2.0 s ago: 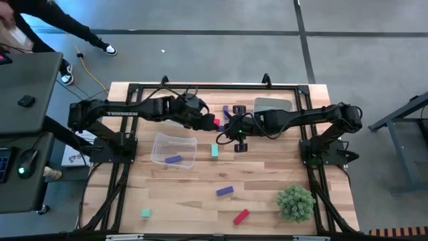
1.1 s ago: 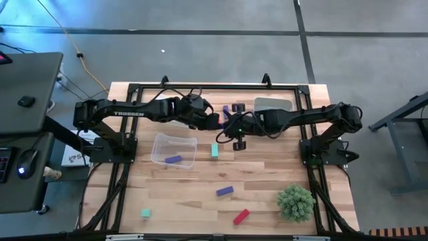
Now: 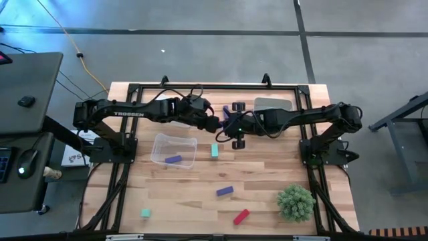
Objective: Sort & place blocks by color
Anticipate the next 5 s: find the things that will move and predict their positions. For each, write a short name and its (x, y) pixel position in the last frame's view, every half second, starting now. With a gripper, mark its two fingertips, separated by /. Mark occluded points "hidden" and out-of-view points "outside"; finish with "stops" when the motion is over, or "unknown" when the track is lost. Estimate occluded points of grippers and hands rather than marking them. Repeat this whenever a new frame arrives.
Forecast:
purple block: (221, 125) (215, 115) (207, 105) (185, 98) (181, 96) (174, 108) (169, 126) (169, 143) (171, 149) (173, 153) (173, 154)
robot's left gripper: (219, 125)/(220, 125) (215, 115)/(216, 116) (204, 107)/(205, 108) (183, 99)/(184, 100) (177, 98)/(178, 99) (168, 109)/(169, 111) (165, 127)/(166, 129) (165, 144)/(165, 146) (172, 149)/(172, 151) stops
robot's right gripper: (226, 128)/(226, 121) (228, 122)/(230, 114) (229, 113)/(234, 106) (232, 105)/(237, 99) (236, 96)/(242, 91) (235, 90)/(239, 84) (233, 89)/(235, 83) (232, 89)/(235, 83) (232, 89)/(235, 83) (229, 94)/(233, 88) (227, 100)/(230, 94)

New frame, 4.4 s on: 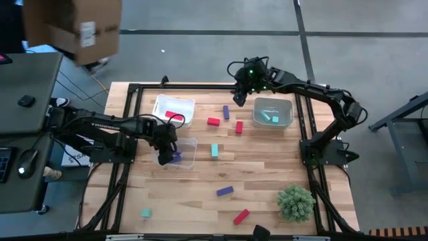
robot's left gripper: (171, 151)/(171, 153) (171, 151)/(172, 154) (172, 150)/(173, 154) (181, 144)/(182, 149) (190, 118)/(191, 123) (192, 102)/(195, 106) (191, 99)/(194, 103) stops
robot's right gripper: (230, 92)/(234, 87) (227, 99)/(230, 93) (227, 106)/(230, 100) (227, 107)/(229, 101) (224, 101)/(226, 94) (222, 97)/(225, 89) (217, 109)/(219, 100) (216, 123)/(217, 115) (216, 126)/(217, 118) (215, 126)/(216, 119) (216, 125)/(216, 121)

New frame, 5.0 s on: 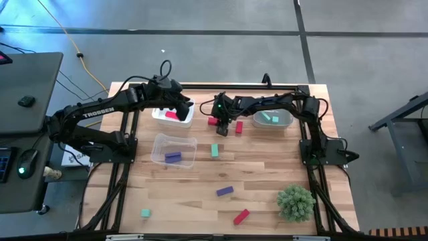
red block: (214, 121) (209, 120) (205, 119) (201, 116) (198, 113) (196, 113) (194, 112) (193, 111) hidden (183, 102) hidden
robot's left gripper: (190, 99)/(193, 103) (190, 101)/(193, 103) (190, 101)/(193, 102) (185, 98)/(190, 99) (189, 108)/(193, 108) (191, 109)/(194, 108) (191, 111)/(193, 110) (191, 110)/(193, 109) (192, 108)/(193, 108) (181, 102)/(184, 104) (172, 103)/(176, 104)
robot's right gripper: (216, 125)/(216, 121) (211, 122)/(212, 118) (206, 122)/(207, 117) (206, 119)/(206, 114) (203, 116)/(203, 110) (202, 119)/(202, 114) (197, 114)/(197, 109) (196, 112)/(196, 107) (197, 111)/(198, 102) (204, 105)/(207, 95) (209, 100)/(211, 91)

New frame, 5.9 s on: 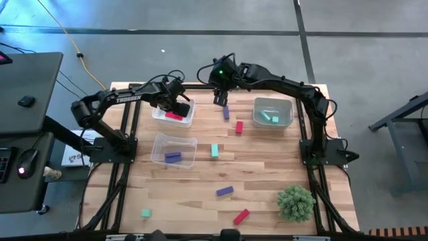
robot's left gripper: (173, 110)/(177, 111) (172, 109)/(177, 110) (171, 107)/(176, 109) (170, 106)/(176, 109) (169, 99)/(176, 103) (170, 98)/(175, 104) (170, 103)/(175, 109) stops
robot's right gripper: (213, 91)/(216, 82) (216, 92)/(218, 83) (213, 94)/(218, 87) (214, 106)/(220, 100) (212, 124)/(219, 119) (212, 132)/(220, 129) (210, 142)/(219, 139) (209, 149)/(218, 147) (211, 154)/(219, 152) (214, 155)/(218, 153) (211, 150)/(215, 147)

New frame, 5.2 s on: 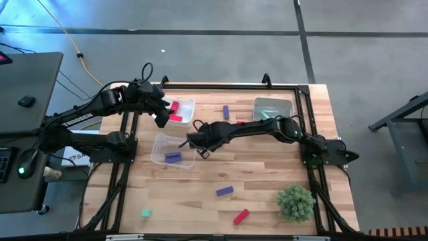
robot's left gripper: (170, 105)/(174, 111) (170, 105)/(174, 111) (170, 104)/(174, 111) (170, 104)/(174, 111) (170, 104)/(174, 110) (169, 105)/(174, 110) (169, 105)/(174, 110) (169, 105)/(174, 110) (171, 103)/(177, 109) (185, 114)/(189, 122) (194, 129)/(197, 138)
robot's right gripper: (213, 142)/(217, 139) (222, 123)/(225, 119) (230, 116)/(232, 112) (251, 110)/(254, 106) (264, 112)/(268, 109) (266, 115)/(270, 113) (266, 116)/(272, 113) (267, 117)/(273, 113) (264, 114)/(271, 111) (261, 112)/(269, 110) (256, 117)/(264, 115)

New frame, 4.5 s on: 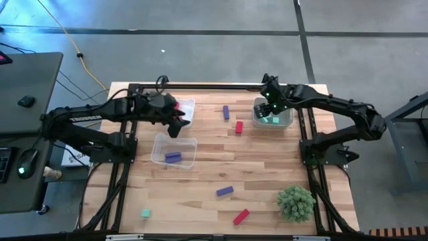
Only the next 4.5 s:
robot's left gripper: (185, 114)/(189, 122) (194, 129)/(197, 138) (204, 136)/(206, 146) (209, 144)/(212, 154) (208, 157)/(213, 167) (213, 171)/(217, 182) (218, 177)/(221, 187) (221, 179)/(224, 189) (222, 185)/(225, 195) (221, 184)/(223, 194)
robot's right gripper: (261, 112)/(269, 110) (256, 117)/(264, 115) stops

